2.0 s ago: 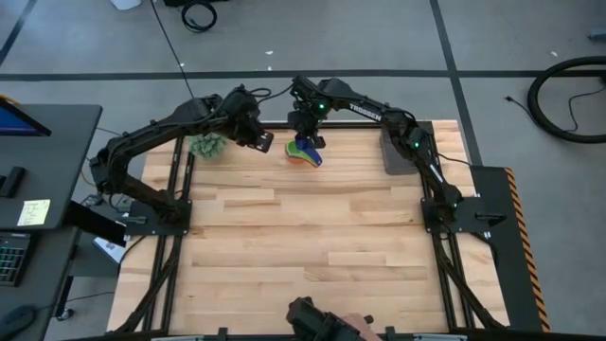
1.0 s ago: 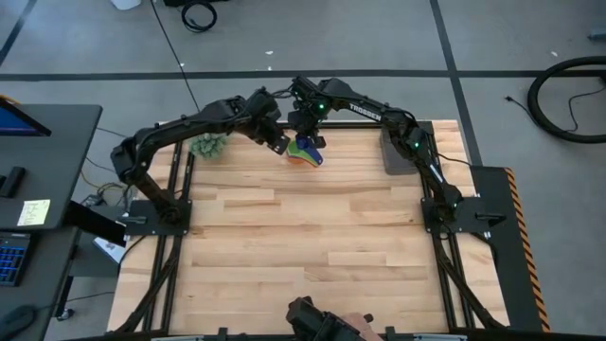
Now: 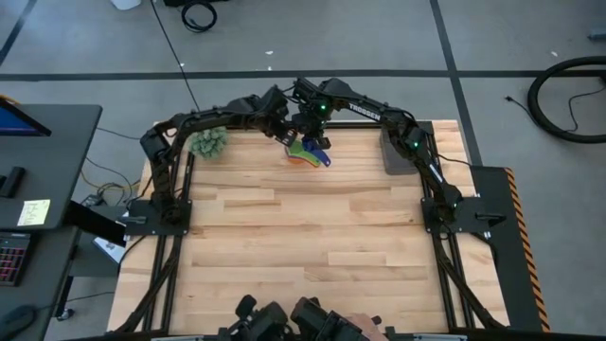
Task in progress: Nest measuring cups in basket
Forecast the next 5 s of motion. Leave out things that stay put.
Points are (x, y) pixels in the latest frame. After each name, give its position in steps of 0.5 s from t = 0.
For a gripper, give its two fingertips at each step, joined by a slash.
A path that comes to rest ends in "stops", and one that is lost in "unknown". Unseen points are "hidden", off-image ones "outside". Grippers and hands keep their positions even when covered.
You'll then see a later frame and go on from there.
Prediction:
blue measuring cup: (315, 151) (318, 151) (323, 151) (328, 151) (332, 151) (333, 151) (332, 151) (326, 151) (323, 152) (334, 146) (354, 125)
green measuring cup: (302, 152) (302, 152) (302, 152) (302, 152) (303, 152) (306, 153) (312, 156) stops
gray measuring cup: (301, 154) (301, 154) (301, 154) (301, 154) (302, 155) (305, 155) (311, 158) stops
orange measuring cup: (300, 157) (300, 157) (300, 157) (300, 157) (301, 158) (304, 159) (310, 161) stops
robot's left gripper: (280, 132)/(284, 134) (280, 133)/(284, 135) (280, 131)/(283, 135) (281, 131)/(283, 135) (284, 133)/(284, 138) (289, 141)/(289, 146) (297, 151)/(297, 156) (287, 151)/(288, 155) (284, 150)/(284, 155) (303, 135)/(305, 140) (326, 124)/(329, 128)
robot's right gripper: (305, 143)/(304, 142) (306, 143)/(305, 143) (307, 142)/(307, 142) (314, 144)/(314, 143) (320, 147)/(319, 147) (321, 145)/(320, 144) (322, 145)/(322, 145) (318, 149)/(317, 148) (308, 150)/(308, 149) (321, 137)/(321, 136) (346, 113)/(346, 113)

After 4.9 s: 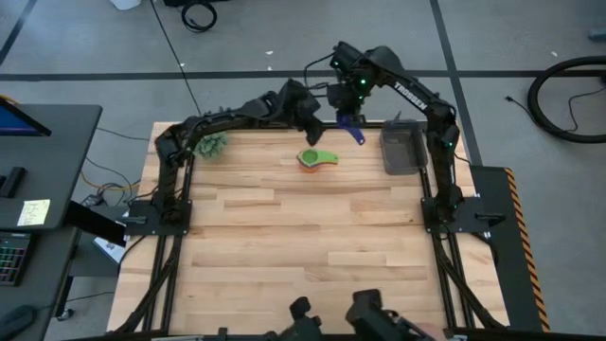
blue measuring cup: (350, 128) (364, 116) (367, 112) (367, 112) (367, 112) (362, 115) (343, 131) (325, 146) (322, 150) (330, 140) (336, 137)
robot's left gripper: (322, 123)/(325, 127) (336, 129)/(340, 133) (318, 138)/(321, 143) (325, 141)/(327, 146) (323, 144)/(324, 149) (318, 134)/(320, 139) (285, 121)/(289, 125) (268, 119)/(272, 122) (279, 119)/(283, 122) (295, 145)/(298, 149) (299, 148)/(301, 153)
robot's right gripper: (340, 116)/(340, 115) (359, 102)/(359, 101) (360, 101)/(360, 100) (360, 101)/(360, 100) (360, 101)/(360, 100) (354, 106)/(354, 105) (341, 124)/(340, 123) (313, 142)/(313, 142) (313, 144)/(313, 143) (321, 128)/(321, 127) (326, 127)/(326, 127)

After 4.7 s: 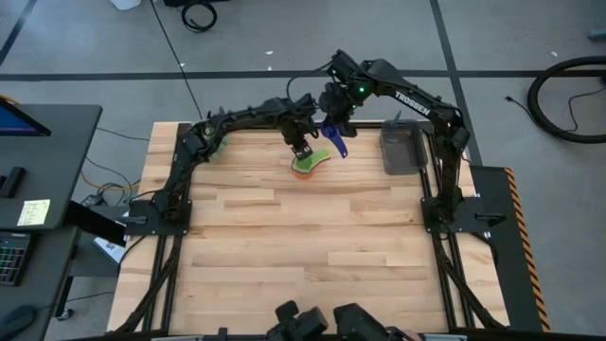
blue measuring cup: (333, 136) (337, 137) (341, 137) (344, 140) (337, 157) (331, 170) (326, 180) stops
green measuring cup: (310, 160) (313, 163) (316, 167) (320, 173) stops
gray measuring cup: (308, 163) (311, 167) (314, 170) (319, 177) stops
orange measuring cup: (307, 167) (310, 170) (313, 174) (318, 181) stops
robot's left gripper: (300, 146)/(303, 150) (301, 149)/(303, 154) (305, 158)/(307, 163) (311, 164)/(312, 169) (291, 140)/(294, 145) (272, 112)/(275, 116) stops
robot's right gripper: (324, 127)/(324, 126) (327, 128)/(326, 127) (331, 128)/(331, 127) (334, 131)/(334, 130) (326, 150)/(326, 149) (316, 170)/(315, 169) (314, 175)/(314, 174) (315, 172)/(314, 171) (317, 175)/(315, 173) (318, 171)/(316, 169) (313, 165)/(313, 162)

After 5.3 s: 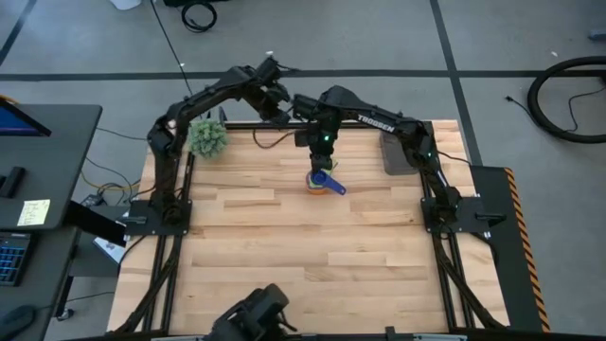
robot's left gripper: (282, 124)/(285, 126) (293, 133)/(296, 136) (304, 144)/(306, 148) (311, 146)/(312, 150) (309, 152)/(310, 156) (308, 153)/(309, 158) (309, 154)/(309, 158) (308, 154)/(309, 158) (300, 159)/(300, 163) (288, 166)/(289, 169) (288, 166)/(289, 169)
robot's right gripper: (313, 175)/(313, 173) (313, 177)/(313, 176) (319, 195)/(319, 195) (328, 210)/(328, 210) (337, 201)/(337, 201) (341, 192)/(341, 192) (338, 178)/(338, 178) (333, 169)/(333, 169) (338, 169)/(338, 169) (322, 173)/(323, 170) (316, 179)/(316, 171)

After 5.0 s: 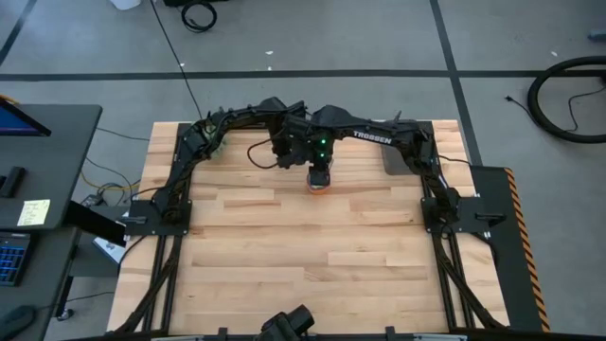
robot's right gripper: (316, 179)/(316, 171) (318, 181)/(318, 173) (323, 182)/(323, 174) (320, 188)/(318, 180) (319, 188)/(317, 178) (319, 189)/(316, 178) (326, 196)/(323, 185) (319, 194)/(317, 184) stops

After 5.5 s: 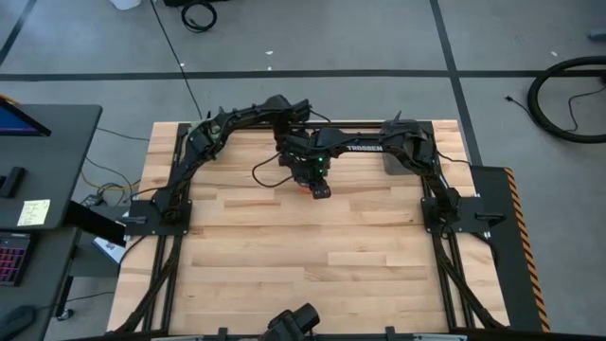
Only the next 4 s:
robot's left gripper: (292, 165)/(292, 168) (298, 168)/(298, 170) (300, 170)/(299, 172) (299, 170)/(298, 172) (298, 170)/(298, 172) (298, 170)/(298, 172) (297, 170)/(296, 172) (295, 170)/(295, 172) (284, 154)/(284, 156)

